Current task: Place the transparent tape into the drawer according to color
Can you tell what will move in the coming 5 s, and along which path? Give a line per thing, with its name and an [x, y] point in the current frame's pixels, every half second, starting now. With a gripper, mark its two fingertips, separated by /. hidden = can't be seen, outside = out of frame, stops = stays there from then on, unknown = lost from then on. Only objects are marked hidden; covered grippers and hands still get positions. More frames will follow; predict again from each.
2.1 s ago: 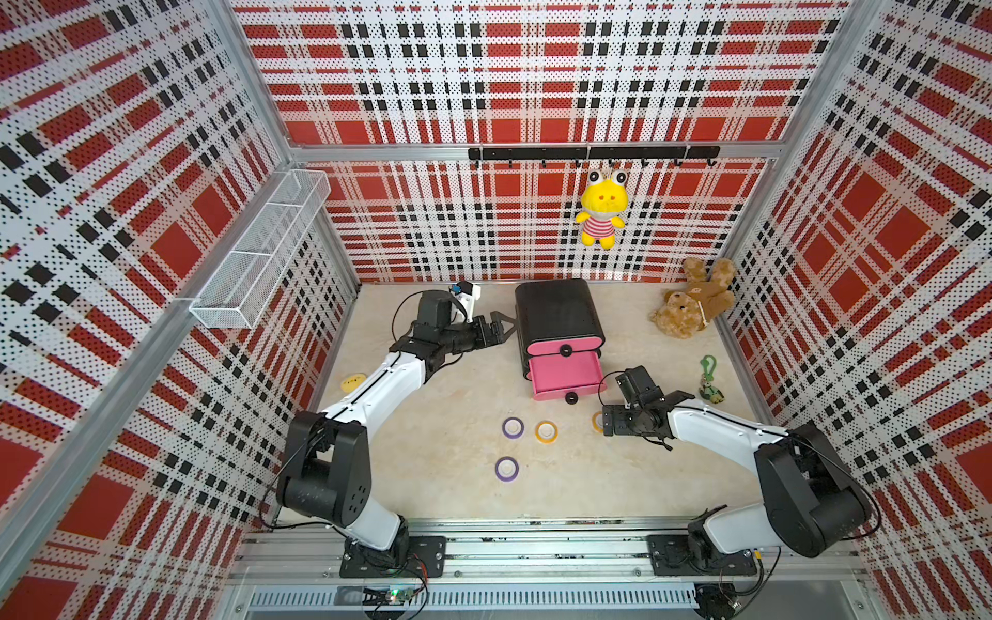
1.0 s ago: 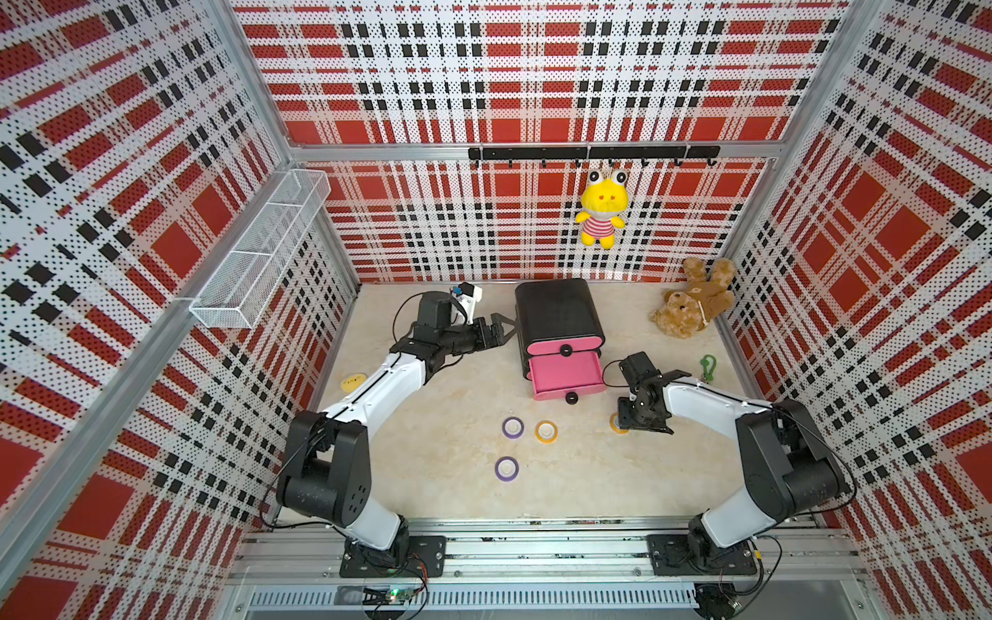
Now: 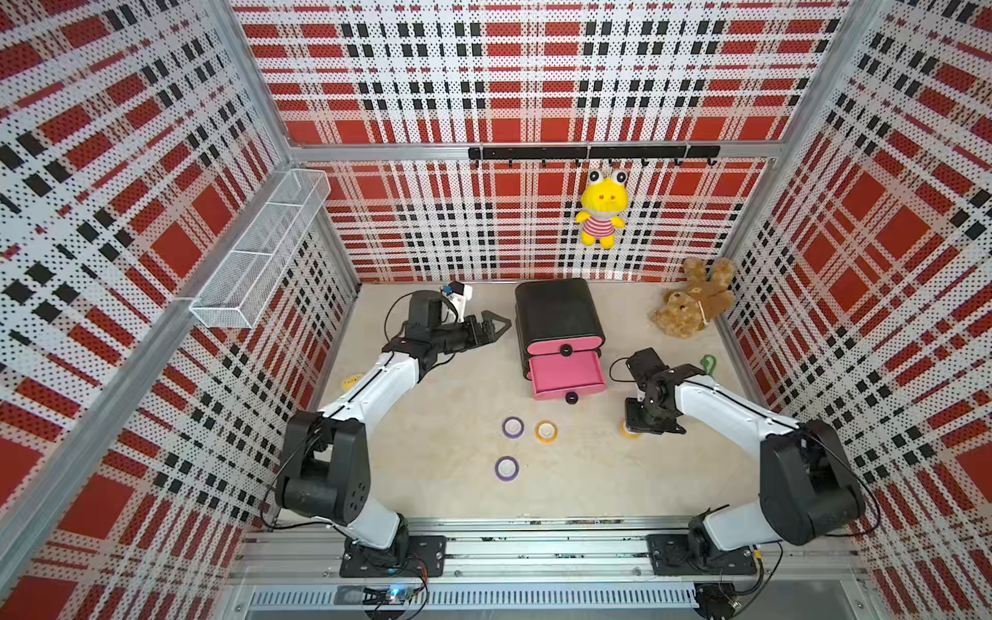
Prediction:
yellow tape ring: [631, 428] [613, 409] [595, 390] [577, 370] [575, 375] stops
robot's left gripper: [487, 332]/[510, 324] [491, 334]/[514, 326] [494, 339]/[519, 332] [488, 349]/[513, 341] [482, 363]/[510, 355] [501, 411]/[536, 414] [531, 430]/[567, 447] [544, 426]/[577, 446] [548, 432]/[579, 453] [546, 431]/[576, 451] [550, 442]/[572, 460]
robot's right gripper: [636, 427]/[644, 428] [636, 382]/[643, 383] [599, 367]/[606, 368] [582, 370]/[590, 370] [577, 368]/[594, 368] [580, 359]/[607, 359] [588, 364]/[621, 362] [616, 360]/[655, 362] [621, 359]/[660, 362] stops

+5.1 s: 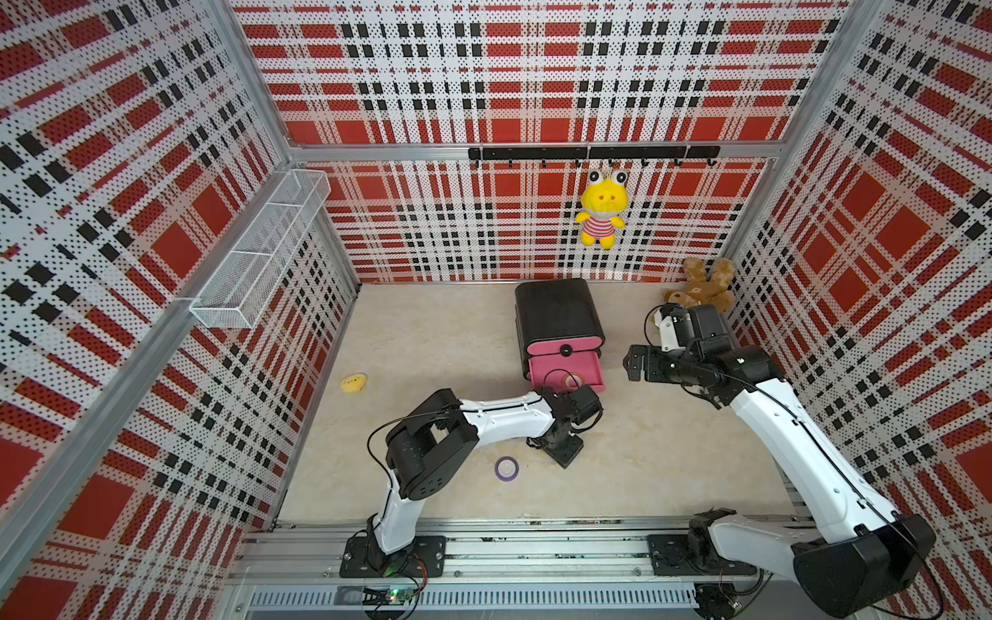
yellow tape ring: hidden [549, 453] hidden hidden hidden hidden [547, 378] stops
robot's left gripper: [550, 445]/[568, 460] [553, 455]/[559, 460] [552, 446]/[557, 451] [548, 441]/[554, 446] [559, 387]/[565, 391] [553, 375]/[559, 379] [546, 363]/[567, 377] [550, 345]/[579, 362] [503, 312]/[539, 316] [513, 321]/[543, 321] [517, 323]/[541, 322]
robot's right gripper: [625, 362]/[667, 365] [628, 360]/[670, 364] [629, 359]/[670, 363] [627, 359]/[668, 362] [626, 358]/[667, 361] [627, 358]/[668, 361] [627, 358]/[668, 361] [619, 368]/[658, 371] [585, 388]/[621, 385] [568, 406]/[601, 403] [568, 403]/[597, 402]

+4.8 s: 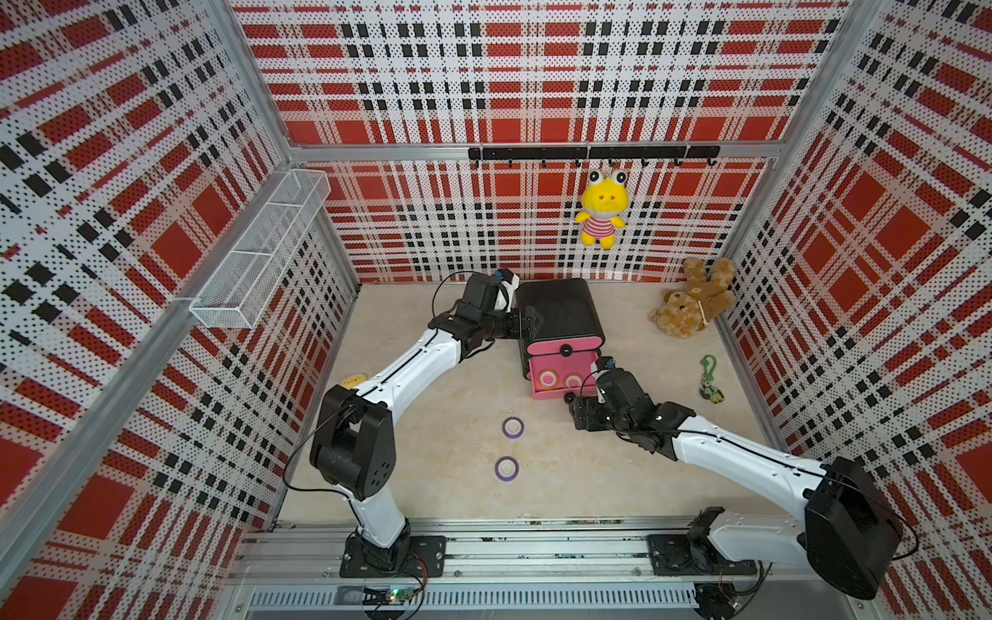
pink middle drawer: [566, 377] [566, 377] [566, 377] [566, 377] [566, 375] [566, 368] [563, 362] stops
robot's right gripper: [569, 408]/[598, 406] [567, 400]/[596, 399] [567, 403]/[589, 401] [563, 405]/[583, 403] [562, 394]/[580, 393] [561, 384]/[579, 383] [555, 373]/[572, 372] [554, 368]/[571, 366] [551, 361]/[569, 359] [549, 363]/[571, 361] [559, 391]/[595, 390]

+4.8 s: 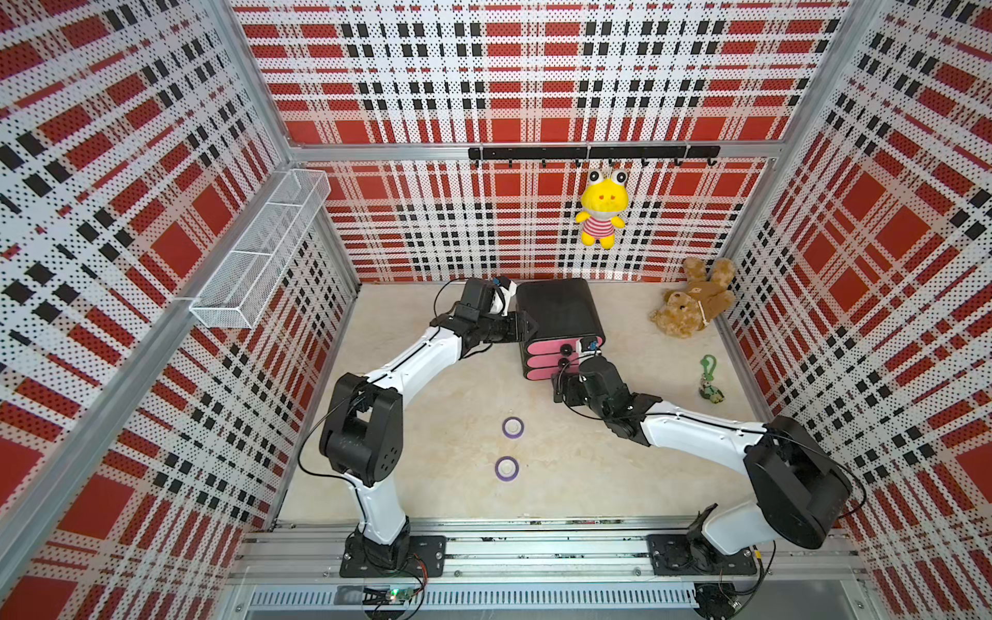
robot's right gripper: [552, 377]/[587, 374] [561, 397]/[597, 396] [557, 383]/[589, 383] [552, 376]/[582, 374] [557, 376]/[581, 375] [559, 376]/[573, 376] [563, 385]/[576, 383] [568, 400]/[581, 398] [568, 406]/[585, 404] [574, 394]/[611, 392] [590, 389]/[628, 390]

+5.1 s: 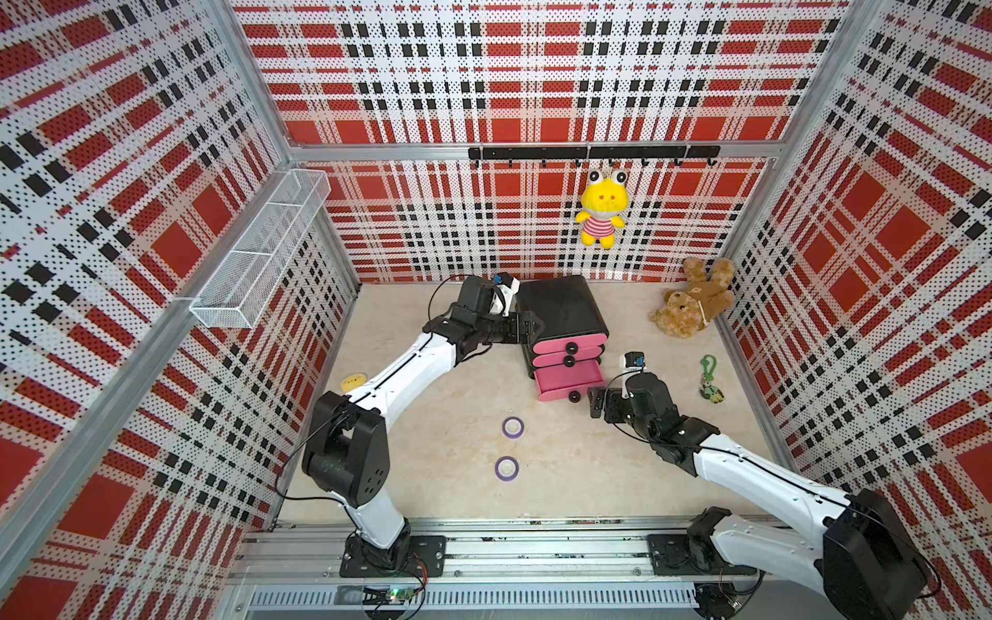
purple tape ring: [513, 428] [513, 428] [513, 428] [513, 428] [513, 428] [513, 428] [514, 427] [524, 410] [543, 393] [560, 380] hidden
robot's left gripper: [520, 327]/[545, 327] [500, 370]/[532, 369] [500, 428]/[526, 428] [495, 421]/[515, 424] [492, 421]/[511, 424] [495, 426]/[513, 430] [504, 426]/[511, 428] [511, 415]/[518, 416] [530, 392]/[537, 392] [550, 381]/[558, 381] [550, 378]/[557, 379]
robot's right gripper: [588, 391]/[626, 391] [587, 398]/[623, 396] [598, 397]/[633, 397] [601, 398]/[636, 398] [602, 398]/[637, 398] [605, 398]/[640, 399] [607, 398]/[641, 398] [608, 401]/[643, 402] stops

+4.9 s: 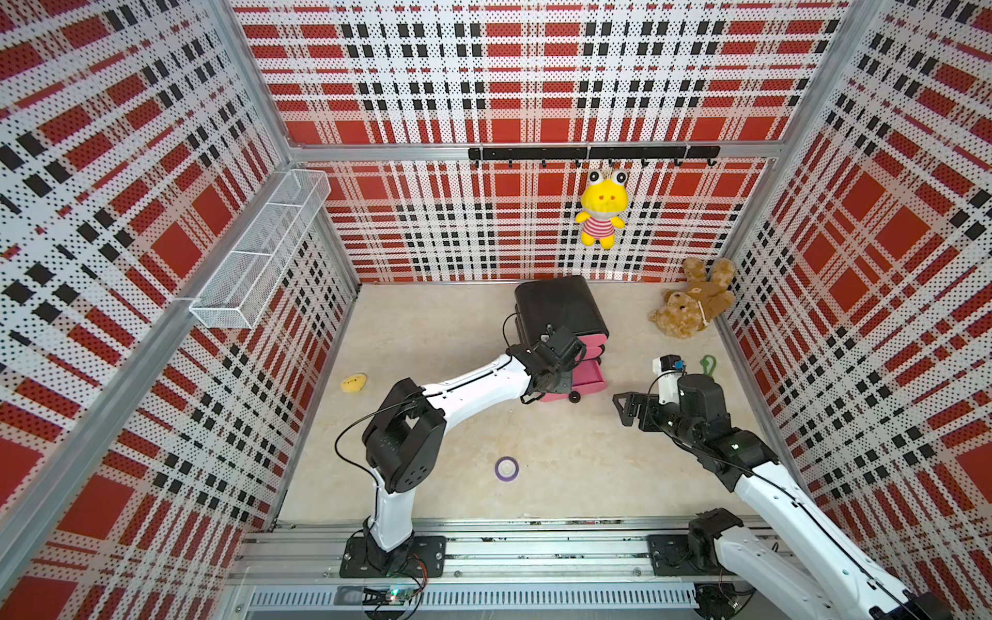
robot's left gripper: [551, 379]/[558, 379] [551, 375]/[558, 375] [542, 374]/[563, 376] [549, 383]/[572, 386] [526, 441]/[549, 446] [509, 469]/[530, 475] [511, 473]/[531, 480] [511, 468]/[531, 475] [508, 467]/[526, 474] [514, 470]/[522, 474] [530, 455]/[538, 458]
robot's right gripper: [614, 398]/[649, 399] [615, 398]/[650, 400] [615, 398]/[650, 399] [613, 400]/[647, 401] [607, 408]/[640, 409] stops

